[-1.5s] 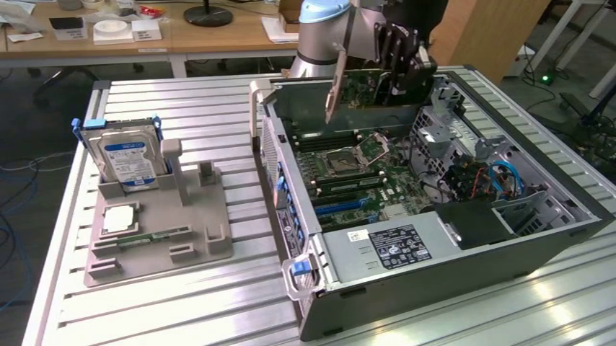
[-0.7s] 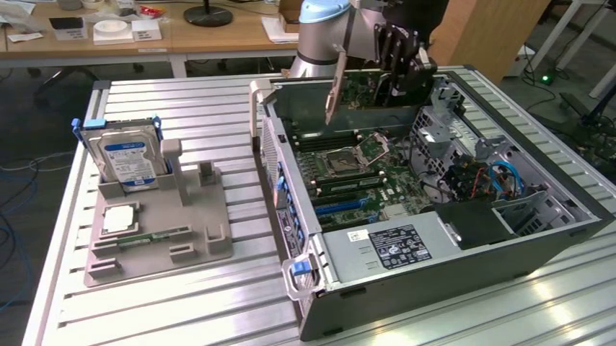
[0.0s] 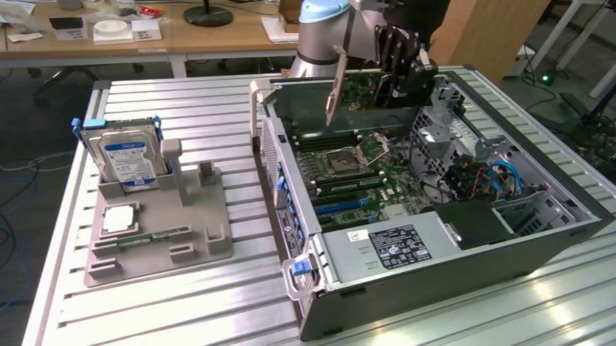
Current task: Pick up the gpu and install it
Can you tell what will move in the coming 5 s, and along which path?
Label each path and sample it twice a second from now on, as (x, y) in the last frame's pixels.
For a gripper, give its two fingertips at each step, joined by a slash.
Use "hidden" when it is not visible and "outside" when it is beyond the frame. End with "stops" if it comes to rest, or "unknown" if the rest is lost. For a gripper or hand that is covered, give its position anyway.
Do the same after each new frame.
green graphics card: (383, 89) (384, 91) (384, 92) (385, 94) (385, 96) (384, 98) (384, 100) (383, 102) (382, 106) (380, 110) (380, 114)
gripper: (385, 99)/(390, 106) (386, 100)/(391, 107) (386, 101)/(391, 108) (387, 103)/(393, 110) (387, 103)/(393, 110) (387, 104)/(392, 111) (387, 106)/(392, 113) (386, 110)/(391, 118) (384, 115)/(389, 122) (384, 118)/(389, 125) (383, 122)/(388, 130)

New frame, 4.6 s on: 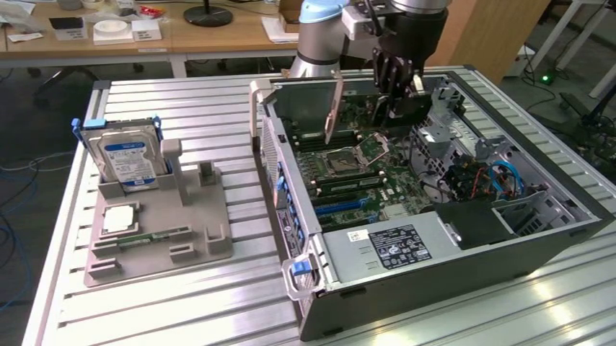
green graphics card: (380, 111) (380, 115) (379, 120) (375, 123) (372, 127) (369, 130) (366, 134) (363, 137) (361, 143) (361, 149) (360, 155)
gripper: (383, 119)/(388, 126) (384, 123)/(388, 131) (382, 126)/(386, 133) (380, 128)/(385, 136) (378, 131)/(384, 139) (373, 134)/(378, 142) (371, 138)/(376, 146) (367, 142)/(371, 150) (364, 147)/(368, 155) (365, 153)/(369, 161) (367, 160)/(371, 168)

